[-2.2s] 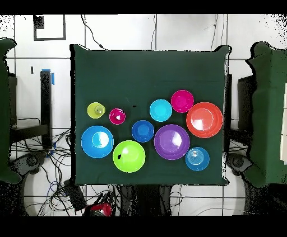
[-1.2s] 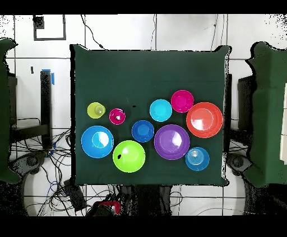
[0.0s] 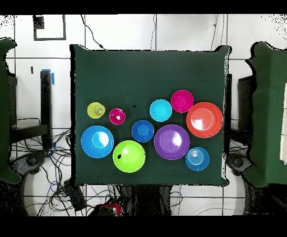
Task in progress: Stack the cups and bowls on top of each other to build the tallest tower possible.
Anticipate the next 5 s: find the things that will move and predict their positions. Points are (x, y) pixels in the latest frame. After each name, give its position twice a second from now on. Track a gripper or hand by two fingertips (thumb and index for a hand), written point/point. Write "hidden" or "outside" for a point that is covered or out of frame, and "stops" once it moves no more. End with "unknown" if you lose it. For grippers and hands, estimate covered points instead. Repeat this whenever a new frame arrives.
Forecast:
five-fingered robot hand: (130, 209)/(127, 196) (130, 206)/(126, 194) (129, 204)/(125, 192) (128, 204)/(123, 192) (126, 203)/(121, 191) (126, 202)/(120, 190) (124, 201)/(118, 190) (124, 201)/(116, 190) (122, 200)/(114, 189) (120, 199)/(112, 188) (119, 198)/(109, 186)
gripper: (116, 197)/(122, 197) (117, 196)/(123, 196) (115, 196)/(122, 195) (113, 196)/(119, 195) (112, 195)/(118, 194) (111, 194)/(118, 193) (110, 192)/(117, 191) (109, 193)/(116, 192) (107, 193)/(114, 192) (104, 192)/(110, 190) (102, 189)/(109, 188)

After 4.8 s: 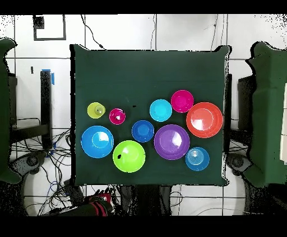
five-fingered robot hand: (119, 198)/(110, 187) (118, 197)/(108, 186) (118, 197)/(107, 186) (118, 197)/(109, 186) (119, 197)/(113, 186) (120, 197)/(114, 186) (120, 197)/(114, 186) (120, 197)/(114, 186) (122, 198)/(116, 187) stops
gripper: (103, 190)/(109, 189) (101, 188)/(108, 187) (100, 189)/(107, 187) (101, 189)/(108, 187) (102, 188)/(109, 187) (102, 188)/(109, 187) (102, 188)/(109, 187) (103, 188)/(110, 187) (106, 190)/(113, 188) (109, 192)/(116, 190) (109, 192)/(116, 190)

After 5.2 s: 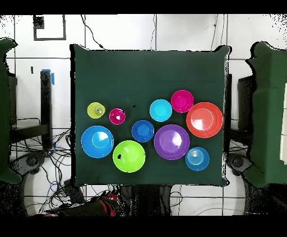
five-fingered robot hand: (124, 199)/(117, 187) (122, 197)/(116, 186) (122, 196)/(115, 185) (121, 195)/(114, 184) (123, 194)/(116, 184) (125, 194)/(119, 184) (126, 194)/(120, 184) (128, 195)/(122, 184) (129, 195)/(124, 185) stops
gripper: (108, 191)/(115, 189) (105, 188)/(112, 187) (103, 186)/(110, 184) (103, 185)/(110, 183) (106, 186)/(114, 185) (107, 187)/(115, 186) (108, 187)/(116, 186) (113, 188)/(120, 187) (114, 189)/(121, 188) stops

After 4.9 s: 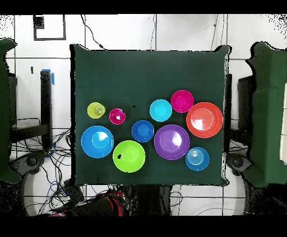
five-fingered robot hand: (129, 195)/(124, 185) (130, 193)/(125, 184) (130, 192)/(125, 182) (129, 192)/(124, 182) (128, 190)/(123, 181) (127, 189)/(122, 180) (128, 190)/(123, 181) (128, 190)/(123, 181) (129, 188)/(125, 180) (131, 188)/(127, 179) (133, 187)/(128, 178)
gripper: (114, 189)/(122, 188) (115, 187)/(122, 185) (116, 186)/(123, 185) (115, 185)/(122, 184) (114, 184)/(121, 183) (113, 182)/(120, 181) (113, 184)/(120, 183) (113, 185)/(120, 183) (113, 182)/(120, 181) (117, 184)/(125, 182) (118, 183)/(125, 182)

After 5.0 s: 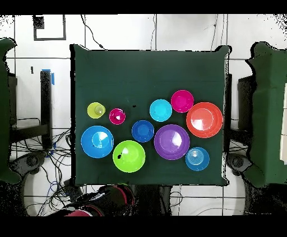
five-fingered robot hand: (133, 187)/(128, 178) (133, 186)/(128, 178) (133, 185)/(128, 177) (132, 184)/(127, 176) (132, 182)/(126, 175) (131, 180)/(125, 173) (131, 178)/(125, 172) (130, 177)/(124, 170) (129, 176)/(122, 169) (128, 175)/(120, 168) (128, 174)/(120, 167)
gripper: (118, 183)/(125, 182) (117, 183)/(125, 182) (116, 183)/(124, 181) (115, 181)/(123, 179) (114, 177)/(122, 176) (114, 174)/(121, 173) (114, 173)/(122, 172) (113, 172)/(121, 170) (111, 172)/(118, 171) (109, 171)/(117, 170) (110, 170)/(118, 169)

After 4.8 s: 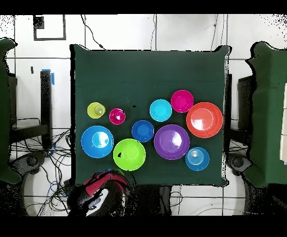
lime green bowl: (130, 155) (130, 155) (130, 155) (127, 158) (126, 161) (128, 162) (128, 162) (138, 163) stops
five-fingered robot hand: (127, 174)/(120, 168) (128, 173)/(121, 166) (128, 171)/(121, 164) (127, 170)/(121, 164) (128, 170)/(122, 163) (130, 170)/(124, 163) (130, 170)/(125, 163) (133, 170)/(128, 162) (134, 169)/(129, 161) (136, 166)/(130, 159) (136, 163)/(130, 156)
gripper: (108, 170)/(116, 169) (111, 169)/(119, 168) (113, 169)/(121, 167) (118, 171)/(125, 169) (121, 173)/(128, 171) (122, 173)/(129, 171) (122, 173)/(129, 171) (126, 171)/(126, 170) (126, 169)/(127, 169) (125, 168)/(126, 168) (124, 167)/(125, 167)

